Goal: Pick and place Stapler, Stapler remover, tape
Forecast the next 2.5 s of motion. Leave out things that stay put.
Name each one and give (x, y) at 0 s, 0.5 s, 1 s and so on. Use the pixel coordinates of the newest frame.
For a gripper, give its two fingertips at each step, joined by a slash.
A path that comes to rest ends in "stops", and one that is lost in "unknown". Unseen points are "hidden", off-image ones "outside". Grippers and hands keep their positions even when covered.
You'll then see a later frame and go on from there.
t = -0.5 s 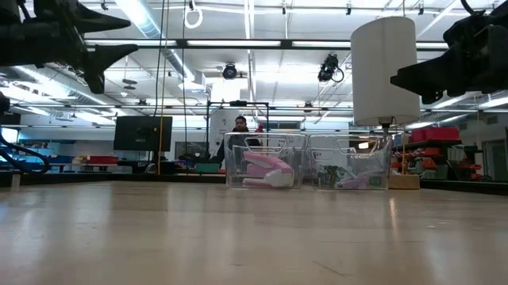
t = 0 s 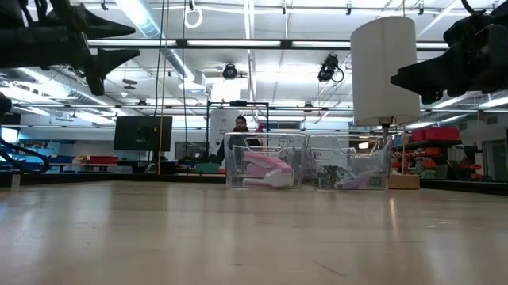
robot's left gripper: (137, 48)/(133, 29) (137, 65)/(128, 54) stops

